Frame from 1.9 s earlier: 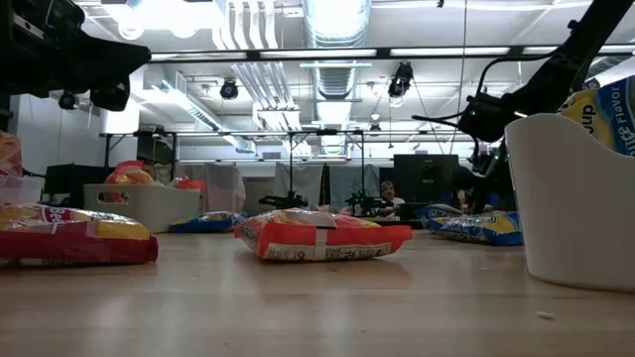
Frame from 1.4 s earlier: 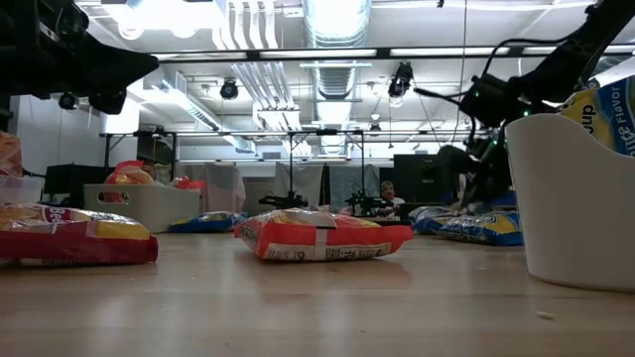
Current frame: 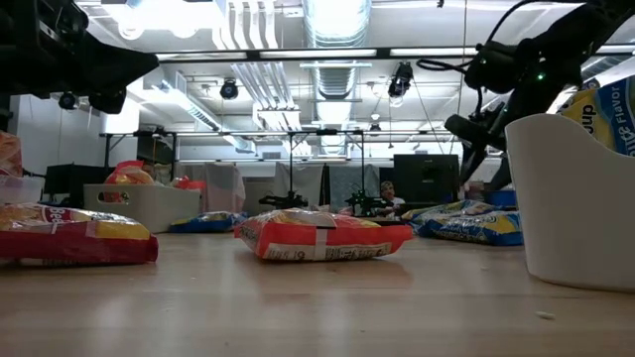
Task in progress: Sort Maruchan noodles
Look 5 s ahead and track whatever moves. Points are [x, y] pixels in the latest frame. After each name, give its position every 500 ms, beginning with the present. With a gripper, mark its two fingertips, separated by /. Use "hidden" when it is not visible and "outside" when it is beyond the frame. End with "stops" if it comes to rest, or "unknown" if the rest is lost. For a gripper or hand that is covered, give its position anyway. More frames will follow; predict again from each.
blue Maruchan noodle packet: [447, 218] [444, 220] [423, 221] [408, 207] [397, 189] [393, 188] [396, 197] [398, 207] stops
robot's right gripper: [461, 186]/[484, 195] [464, 213]/[492, 220] [439, 224]/[455, 231] [433, 207]/[434, 208] [406, 164]/[407, 165] [395, 146]/[395, 146] [399, 192]/[402, 195] [404, 176]/[419, 188] [437, 172]/[450, 181] [496, 213]/[497, 213] [448, 189]/[448, 189]

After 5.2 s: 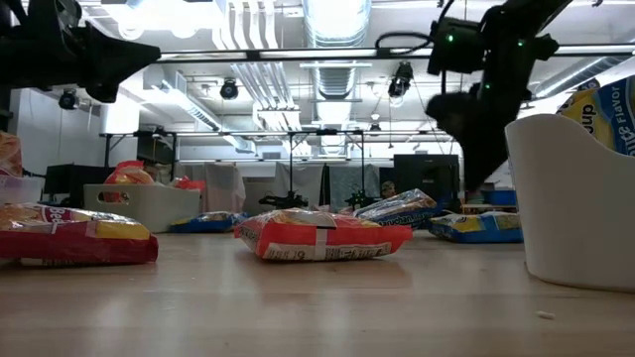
blue Maruchan noodle packet: [478, 227] [471, 225] [464, 224] stops
robot's left gripper: [159, 53]/[159, 53] [160, 55]/[160, 55] [159, 50]/[159, 50] [158, 43]/[158, 43] [158, 43]/[158, 43] [149, 14]/[149, 14] outside [175, 2]/[175, 2] [229, 41]/[229, 41] [243, 58]/[243, 58] [236, 39]/[236, 39]
robot's right gripper: [470, 193]/[470, 193] [455, 228]/[455, 228] [424, 168]/[424, 168] [358, 108]/[358, 108] [349, 85]/[349, 85] [349, 86]/[349, 86] [350, 85]/[350, 85] [353, 95]/[353, 95] [375, 140]/[375, 140] [378, 144]/[383, 149] [366, 129]/[381, 150]

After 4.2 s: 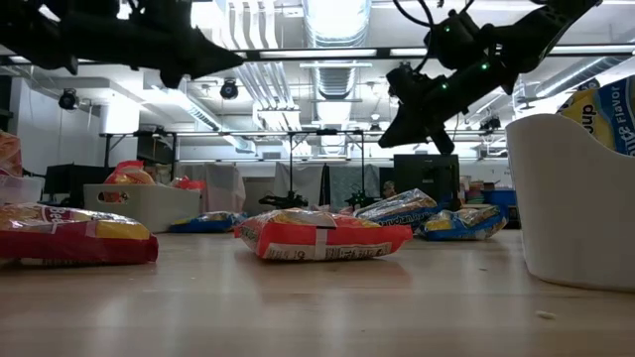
orange chicken Maruchan noodle packet: [312, 219] [312, 219] [312, 219] [312, 219] [312, 219] [297, 215] [276, 196] [273, 188] [277, 188] [282, 188] [286, 186]
robot's left gripper: [240, 60]/[240, 60] [238, 47]/[238, 47] [237, 27]/[237, 27] [237, 27]/[237, 27] [237, 29]/[237, 29] [241, 36]/[241, 36] [250, 65]/[252, 60] [259, 126]/[266, 117] [260, 162]/[266, 158] [267, 175]/[269, 172] [268, 173]/[269, 172]
robot's right gripper: [379, 145]/[379, 146] [376, 141]/[385, 153] [345, 130]/[363, 151] [302, 176]/[323, 188] [294, 217]/[316, 226] [301, 215]/[303, 216] [286, 189]/[286, 189] [289, 173]/[289, 172] [291, 166]/[290, 165] [290, 166]/[290, 165] [291, 171]/[291, 166]

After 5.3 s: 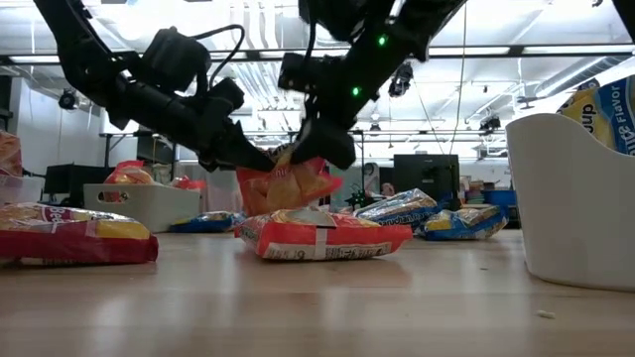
orange chicken Maruchan noodle packet: [288, 183] [270, 144] [206, 118] [173, 135] [146, 164] [142, 172] [141, 172] [141, 170] [140, 174] [138, 180] [137, 179]
robot's left gripper: [271, 169]/[271, 167] [254, 131]/[255, 130] [200, 102]/[203, 103] [157, 122]/[160, 124] [141, 146]/[145, 147] [140, 158]/[147, 160] [141, 153]/[149, 156] [138, 143]/[153, 148] [134, 131]/[148, 132] [126, 170]/[137, 171] [132, 152]/[142, 153]
robot's right gripper: [294, 159]/[295, 149] [311, 88]/[317, 83] [344, 95]/[350, 92] [357, 89]/[366, 89] [359, 100]/[368, 99] [364, 93]/[373, 94] [387, 93]/[394, 97] [386, 91]/[394, 99] [386, 107]/[393, 113] [383, 122]/[389, 125] [383, 122]/[389, 125]

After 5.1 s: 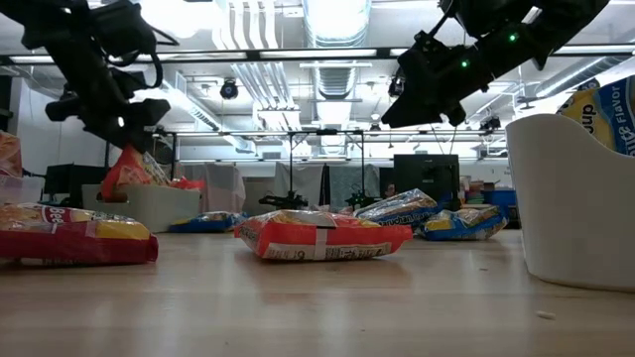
blue Maruchan noodle packet: [399, 210] [399, 210] [399, 210] [399, 210] [399, 210] [399, 210] [399, 210] [399, 210] [396, 210] [393, 210] [376, 191]
robot's left gripper: [131, 151]/[142, 151] [139, 120]/[156, 120] [183, 96]/[197, 91] [214, 68]/[220, 59] [216, 62]/[218, 51] [224, 38]/[224, 23] [235, 75]/[237, 61] [265, 97]/[268, 88] [309, 149]/[315, 146] [335, 215]/[343, 216] [332, 223]/[341, 224]
robot's right gripper: [383, 122]/[389, 126] [381, 119]/[386, 121] [393, 137]/[395, 139] [373, 100]/[374, 102] [364, 78]/[364, 80] [413, 160]/[414, 162] [414, 126]/[415, 128] [425, 149]/[436, 157] [403, 178]/[425, 196] [369, 198]/[387, 217] [363, 181]/[367, 188]

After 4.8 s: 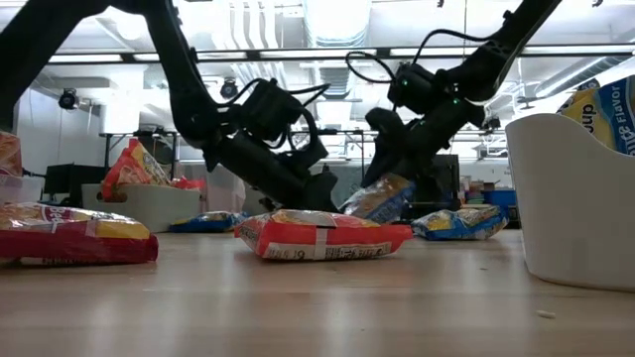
blue Maruchan noodle packet: [379, 202] [373, 174] [402, 119] [455, 46] [505, 17] [551, 54] [597, 91] [604, 112] stops
robot's left gripper: [335, 223]/[343, 224] [331, 215]/[339, 216] [291, 122]/[297, 118] [267, 73]/[271, 64] [271, 53]/[273, 40] [275, 21]/[275, 4] [278, 3]/outside [277, 8]/outside [278, 14]/outside [277, 40]/[277, 26] [260, 79]/[253, 66]
robot's right gripper: [362, 188]/[372, 201] [363, 169]/[363, 169] [372, 77]/[372, 77] outside outside outside outside outside/[627, 107] [533, 22]/[531, 35] [432, 100]/[432, 100] [386, 127]/[386, 127]

